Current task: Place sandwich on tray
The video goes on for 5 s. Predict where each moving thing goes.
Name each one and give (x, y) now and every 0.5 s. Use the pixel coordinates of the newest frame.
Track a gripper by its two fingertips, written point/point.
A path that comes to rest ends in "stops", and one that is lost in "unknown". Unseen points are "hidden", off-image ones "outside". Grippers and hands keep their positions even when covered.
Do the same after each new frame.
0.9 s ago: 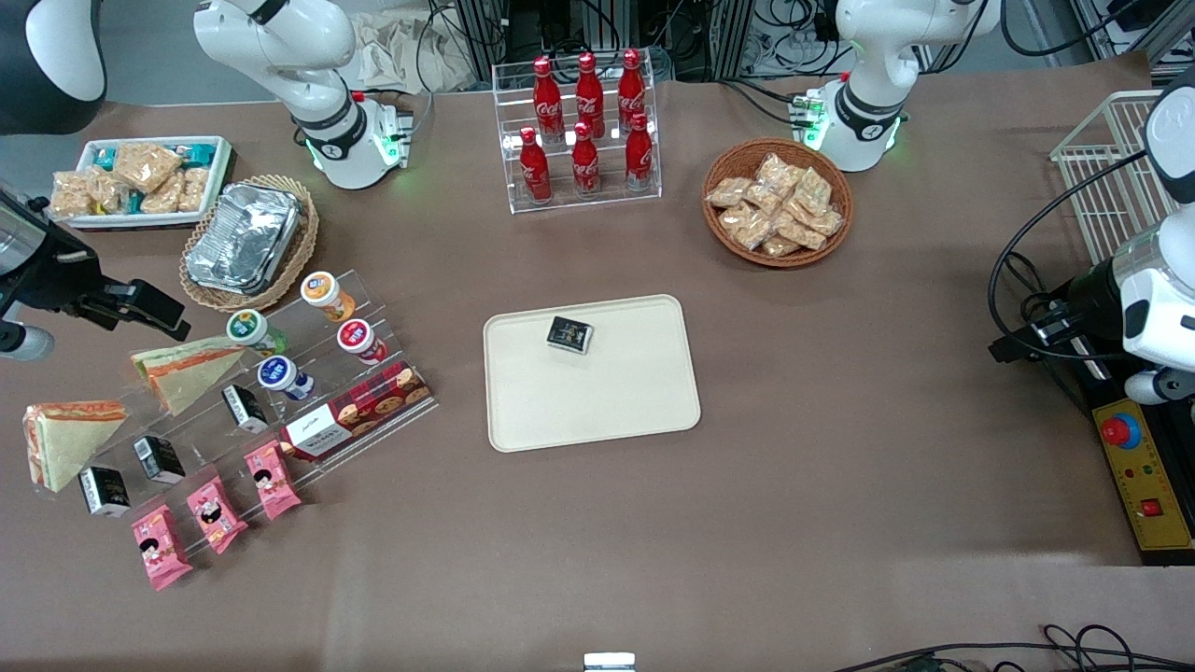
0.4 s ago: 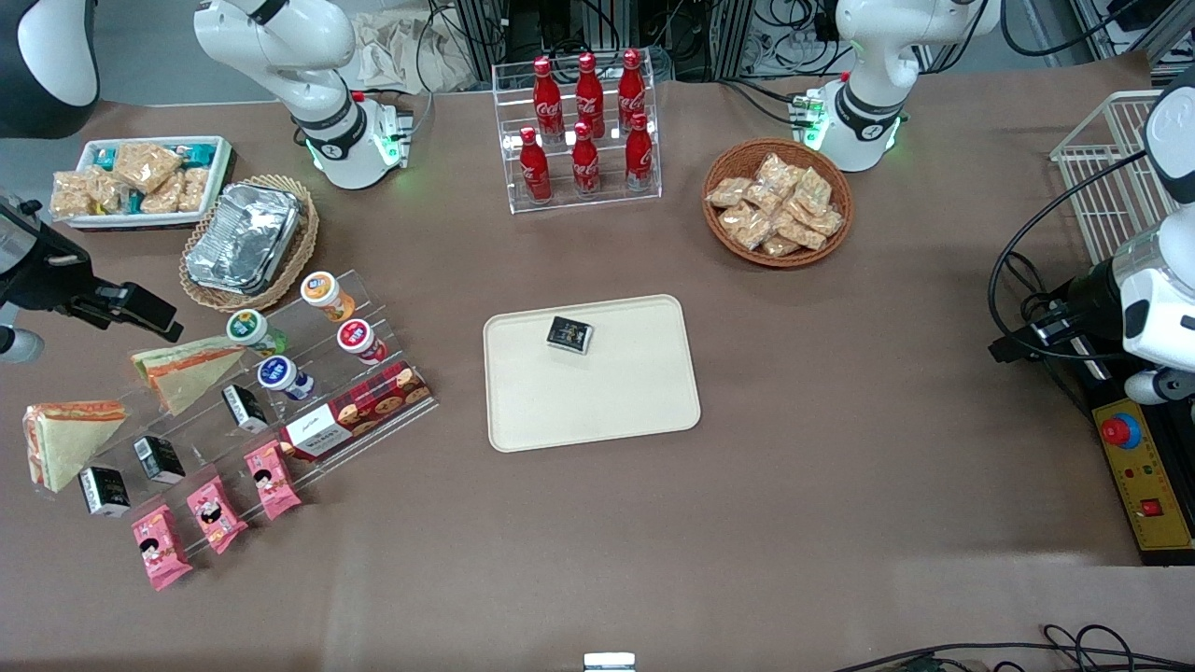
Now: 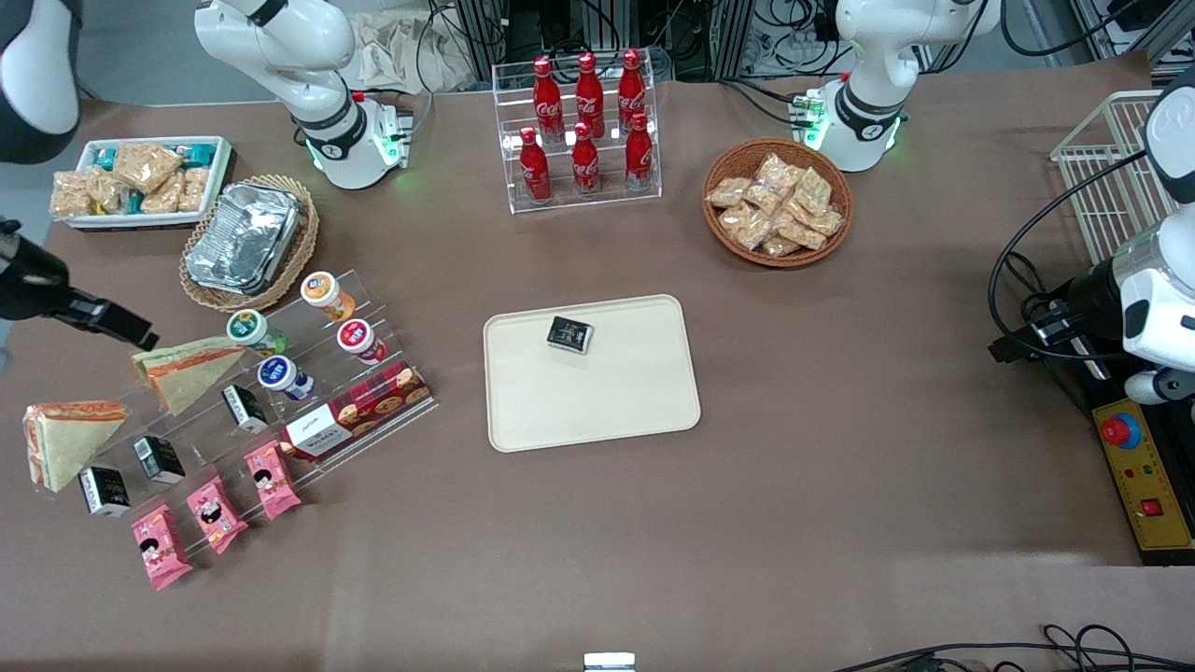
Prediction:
wrapped triangular sandwich: (69, 437) (69, 437) (69, 437) (69, 437) (69, 437) (69, 437) (69, 437) (67, 439) (64, 432) (62, 413) (174, 394)
gripper: (95, 324)/(154, 343) (30, 320)/(75, 354) outside/(19, 395) (2, 393)/(37, 427) (18, 404)/(52, 437) (35, 410)/(68, 442) (48, 415)/(79, 446) (60, 426)/(75, 439) (58, 437)/(66, 445) (32, 408)/(38, 416) (163, 391)/(167, 403)

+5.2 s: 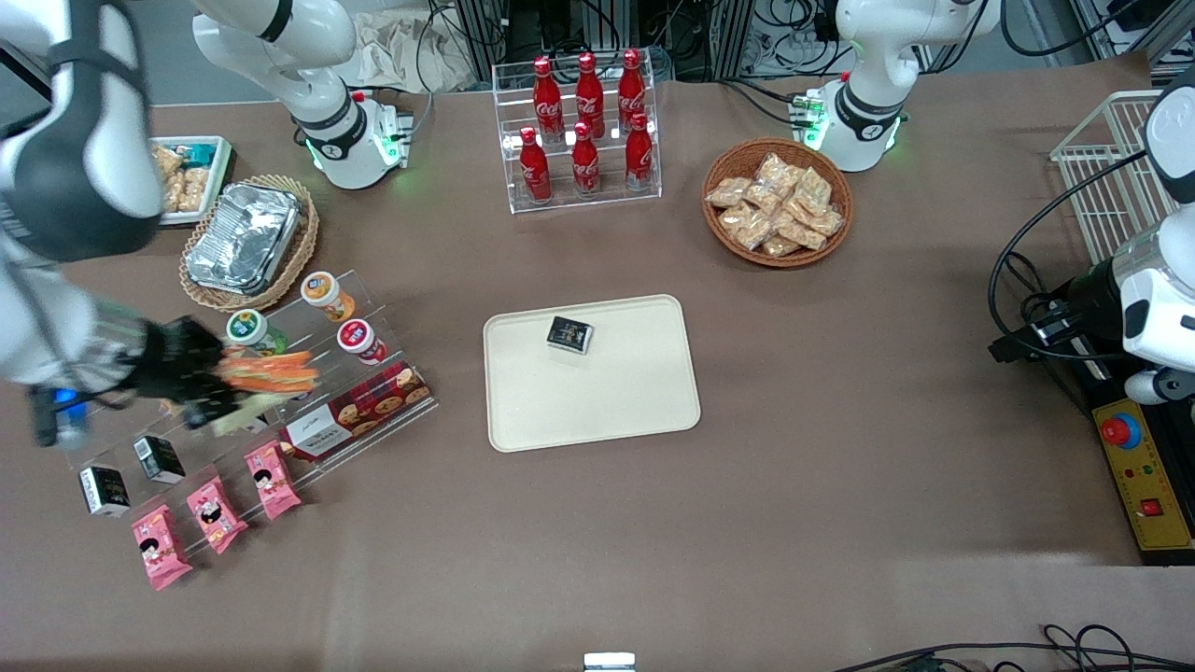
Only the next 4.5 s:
wrapped triangular sandwich: (256, 385) (375, 385) (494, 385) (552, 386) (568, 392) stops
gripper: (253, 380)/(256, 394) (420, 355)/(424, 368) (511, 379)/(514, 390) (558, 380)/(560, 391) (572, 393)/(574, 404) (580, 391)/(584, 417) (581, 376)/(589, 423) (561, 357)/(574, 406) (465, 321)/(499, 368) (311, 300)/(368, 328)

